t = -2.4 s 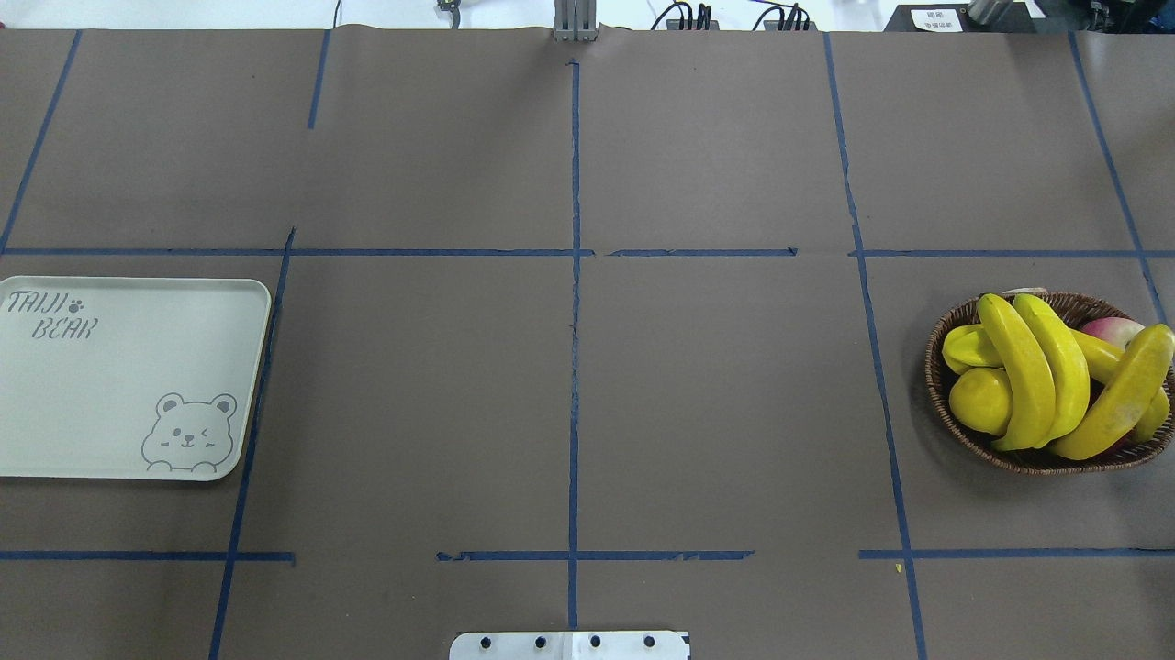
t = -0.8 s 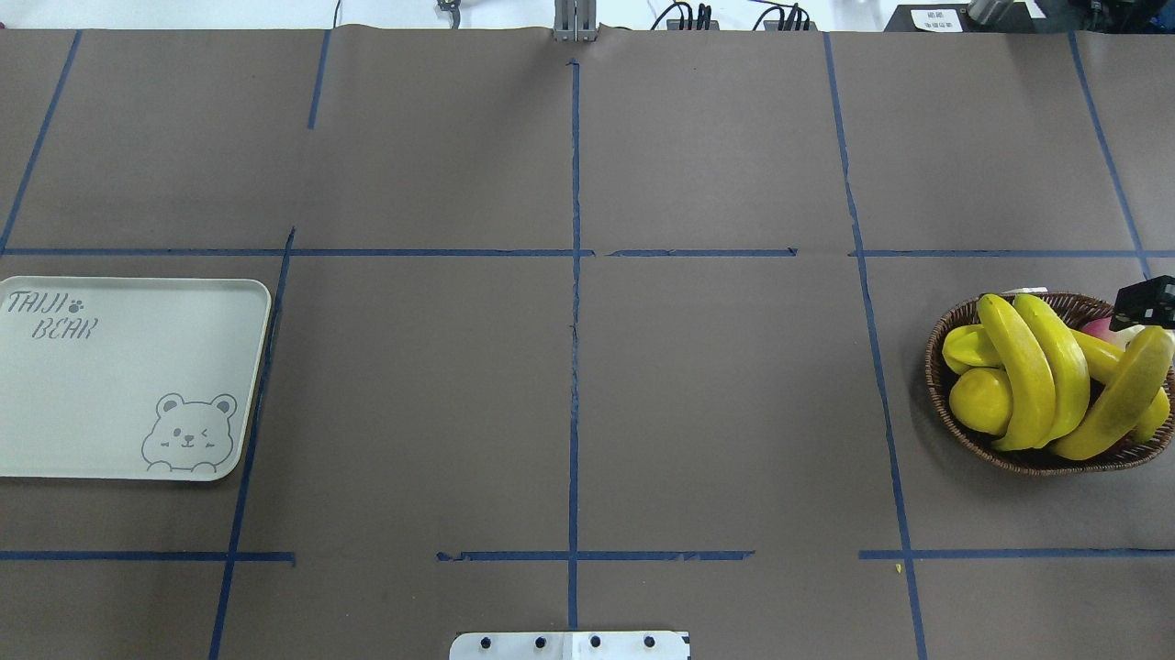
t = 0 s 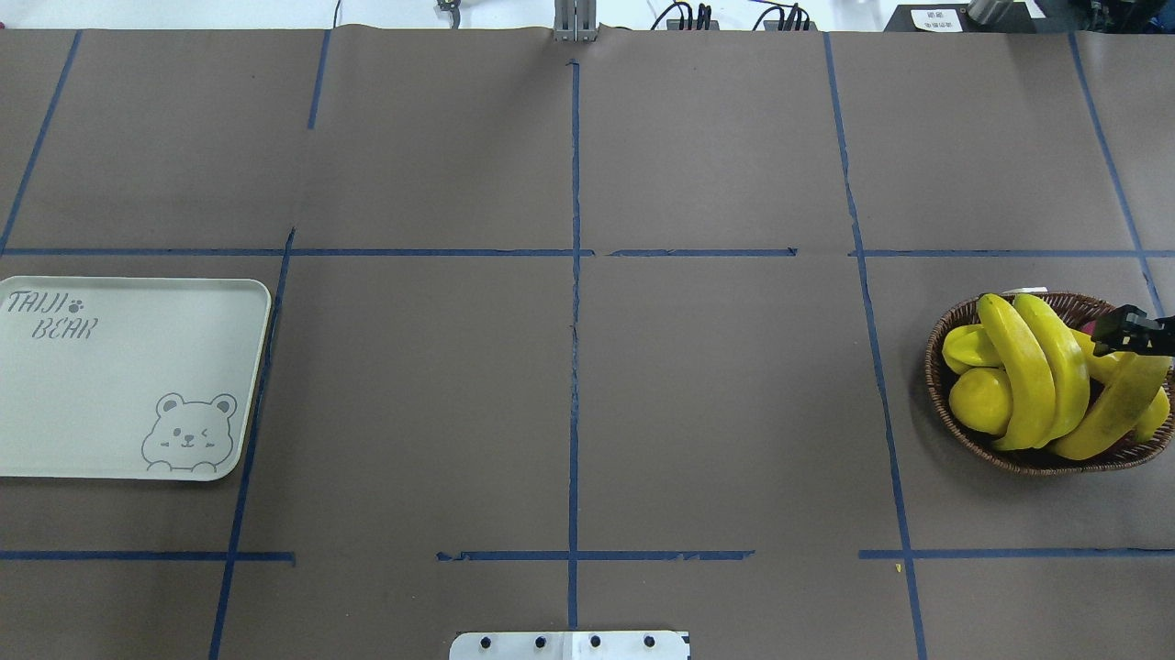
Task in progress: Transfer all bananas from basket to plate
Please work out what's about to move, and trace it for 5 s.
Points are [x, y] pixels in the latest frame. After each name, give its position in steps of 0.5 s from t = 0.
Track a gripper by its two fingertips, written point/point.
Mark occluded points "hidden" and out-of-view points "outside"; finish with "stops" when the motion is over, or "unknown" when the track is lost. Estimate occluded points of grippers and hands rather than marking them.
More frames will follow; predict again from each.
yellow banana: [1122, 398] [1137, 421] [1151, 444] [1166, 467] [1107, 434] [1039, 395] [971, 356] [854, 349] [724, 350] [624, 350] [596, 357]
yellow banana: [1059, 365] [1066, 373] [1074, 380] [1081, 388] stops
yellow banana: [1023, 370] [1030, 380] [1037, 389] [1044, 399] stops
robot's left gripper: outside outside outside outside outside outside outside [193, 274]/[242, 304] [376, 299]/[423, 328] [469, 333]/[511, 367] [529, 363]/[570, 403]
robot's right gripper: [1097, 350]/[1173, 375] [1107, 364]/[1145, 374] [1136, 386]/[1173, 392] [1173, 381]/outside [1145, 355]/outside [1077, 318]/[1107, 324] [938, 287]/[968, 297] [791, 288]/[822, 300] [686, 293]/[715, 305] [614, 294]/[642, 306] [575, 306]/[604, 317]

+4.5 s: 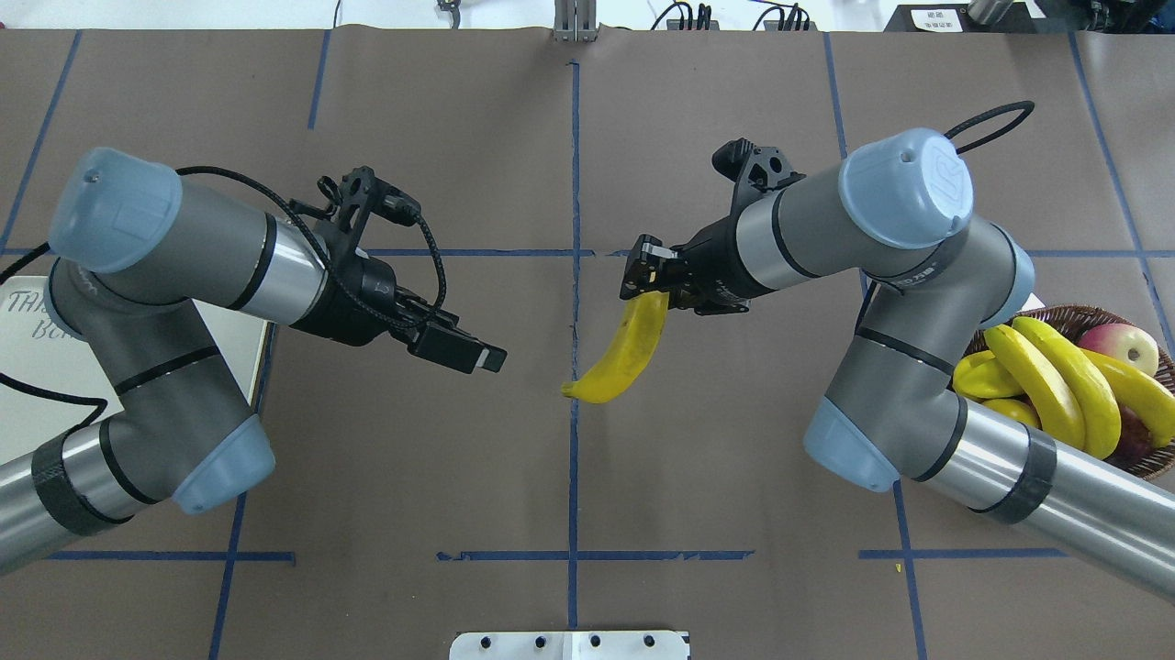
yellow banana: [624, 350] [595, 357] [567, 363] [564, 363] [566, 365] [553, 361] [539, 356] [479, 341] [409, 322] [319, 304] [174, 290]
robot's left gripper: [470, 334]/[512, 368] [530, 363]/[570, 403] [538, 366]/[577, 405] [551, 387]/[585, 423] [560, 399]/[585, 426] [561, 404]/[579, 422] [546, 397]/[566, 409] [483, 361]/[505, 365] [434, 343]/[460, 344] [322, 348]/[356, 355] [158, 336]/[193, 352]
robot's right gripper: [614, 294]/[642, 306] [574, 306]/[604, 318] [558, 307]/[588, 320] [553, 305]/[583, 318] [553, 305]/[583, 317] [542, 284]/[605, 312] [559, 278]/[626, 309] [615, 269]/[682, 301] [685, 269]/[758, 293] [755, 272]/[833, 286] [844, 278]/[926, 278]

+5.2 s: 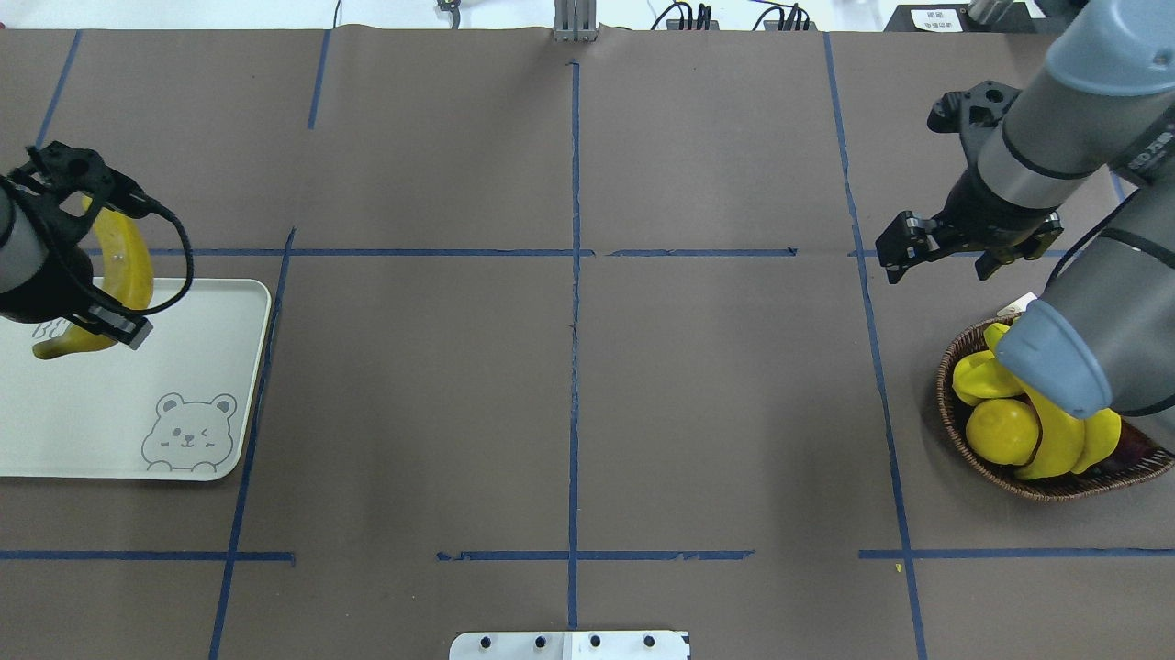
yellow banana: [114, 284] [42, 275] [4, 300] [24, 347] [40, 352] stops
robot's left gripper: [105, 321]/[139, 339] [28, 313]/[52, 328] outside/[3, 362] outside/[9, 376] outside/[22, 372] [14, 295]/[70, 319] [50, 274]/[110, 294] [58, 275]/[117, 295] stops
robot's right gripper: [894, 278]/[975, 274] [1027, 283]/[1107, 271] [1058, 287]/[1137, 272] [1059, 286]/[1138, 272] [1059, 286]/[1138, 271] [1075, 302]/[1155, 288] [1133, 365]/outside [1100, 374]/[1173, 366] [1086, 399]/[1152, 390] [1079, 413]/[1132, 405] [1081, 421]/[1122, 414]

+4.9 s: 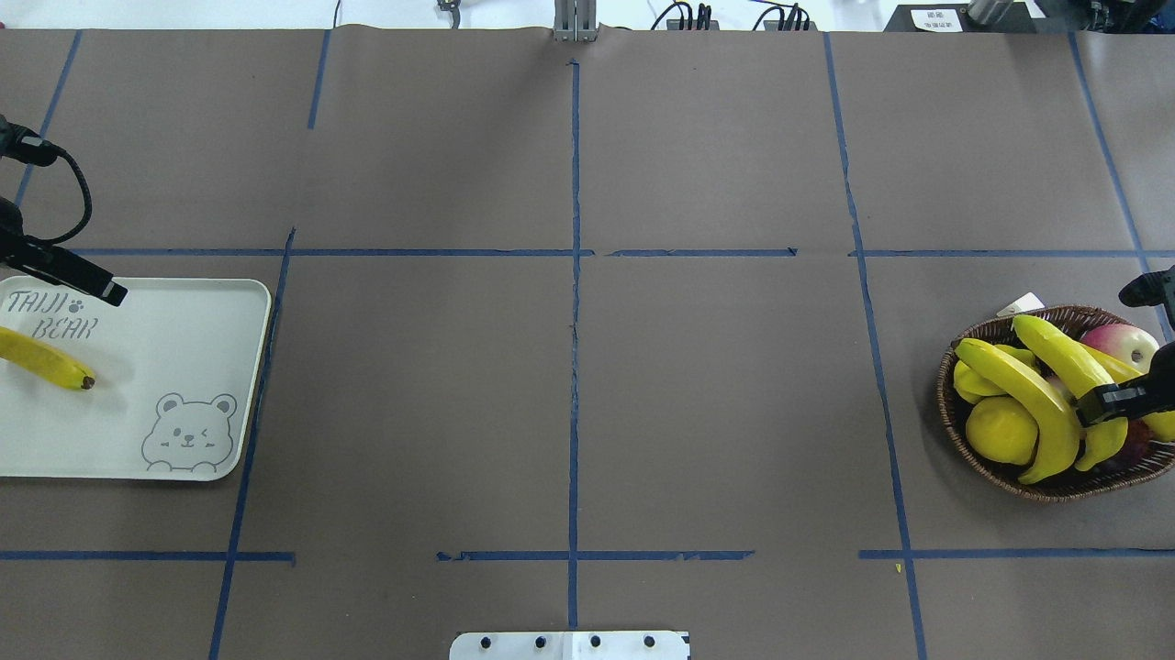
yellow banana: [1083, 385] [1093, 373] [1117, 340] [1052, 319] [882, 314] [713, 310] [620, 329] [585, 362] [575, 370] stops
robot's left gripper: [60, 277]/[119, 298] [60, 277]/[119, 298] [62, 277]/[121, 297] [131, 263]/[194, 275] [288, 296]/[352, 290] [398, 310]/[462, 287] [494, 327]/[558, 298] [531, 325]/[595, 291] [540, 334]/[600, 302] [561, 334]/[604, 311] [563, 335]/[605, 313]
robot's right gripper: [1080, 420]/[1124, 413] [1086, 415]/[1116, 410] [1128, 367]/[1158, 366] [1064, 319]/[1091, 324] [871, 296]/[898, 307] [677, 319]/[704, 331] [593, 366]/[621, 377] [563, 392]/[592, 402] [552, 399]/[582, 409] stops

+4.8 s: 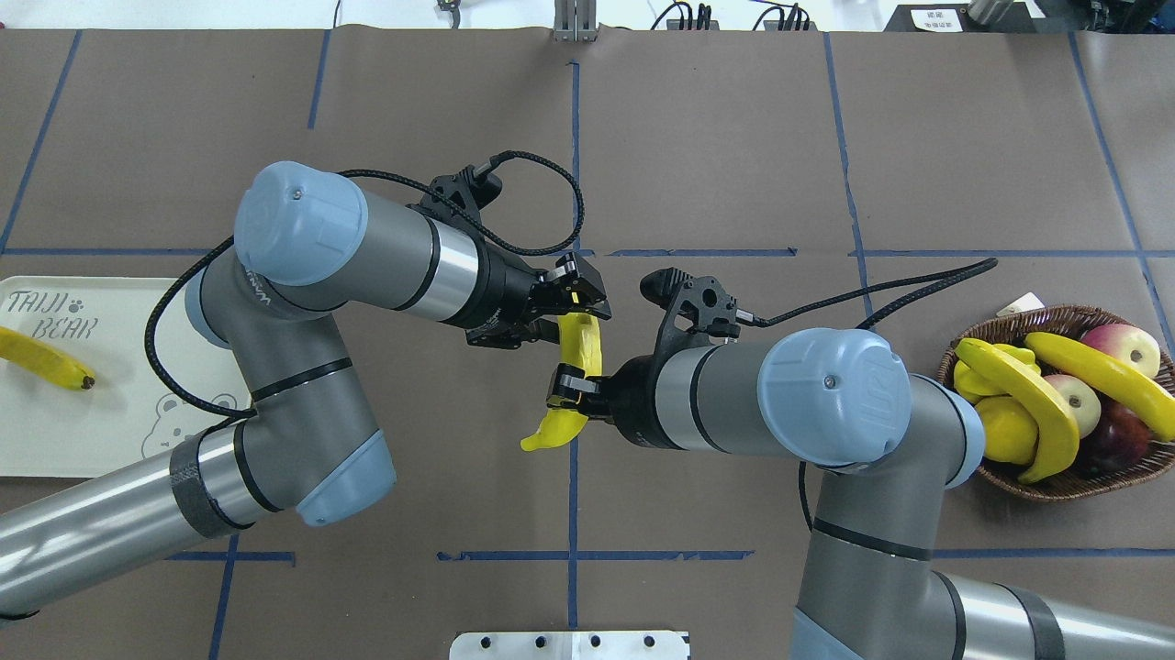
yellow banana: [575, 370] [575, 370] [570, 373] [489, 357] [381, 334] [274, 330] [199, 344] [198, 357] [206, 365] stops
robot's left gripper: [563, 334]/[605, 311] [569, 335]/[603, 317] [572, 338]/[596, 325] [540, 326]/[563, 314] [401, 287]/[422, 273] [261, 293]/[282, 279] [188, 319]/[211, 307] [177, 332]/[225, 312] [189, 332]/[254, 308] [213, 326]/[278, 304] [224, 327]/[289, 305]
robot's right gripper: [552, 399]/[581, 409] [551, 399]/[580, 409] [550, 393]/[585, 404] [558, 353]/[630, 381] [632, 314]/[705, 344] [680, 295]/[754, 322] [696, 291]/[770, 317] [702, 293]/[776, 319] [773, 317]/[848, 339] [888, 365]/[964, 368] [962, 360]/[1032, 338]

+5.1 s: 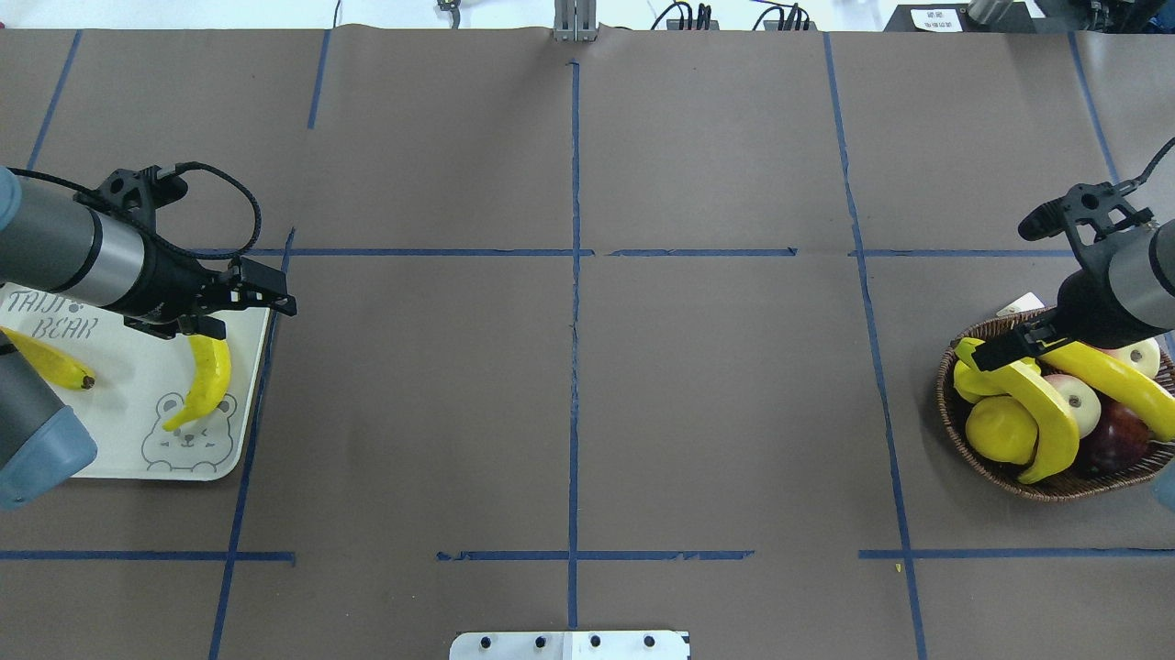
yellow banana: [1034, 403] [1034, 403] [1034, 403] [1034, 403] [1031, 402] [1030, 394] [1042, 367] [969, 330] [667, 338] [590, 374] [579, 388]
robot's left gripper: [226, 329]/[291, 307] [232, 337]/[297, 316] [232, 338]/[297, 317] [232, 338]/[297, 317] [232, 338]/[297, 317] [232, 338]/[297, 317] [266, 332]/[330, 310] [383, 330]/[446, 296] [476, 317]/[539, 272] [529, 320]/[589, 275] [540, 340]/[600, 298]
robot's right gripper: [972, 362]/[1040, 336] [1009, 393]/[1061, 357] [1008, 402]/[1057, 370] [1006, 412]/[1052, 382] [1001, 420]/[1039, 395] [1010, 406]/[1030, 393] [993, 352]/[1015, 344] [819, 317]/[845, 317] [642, 339]/[671, 344] [563, 384]/[593, 389] [554, 394]/[584, 399]

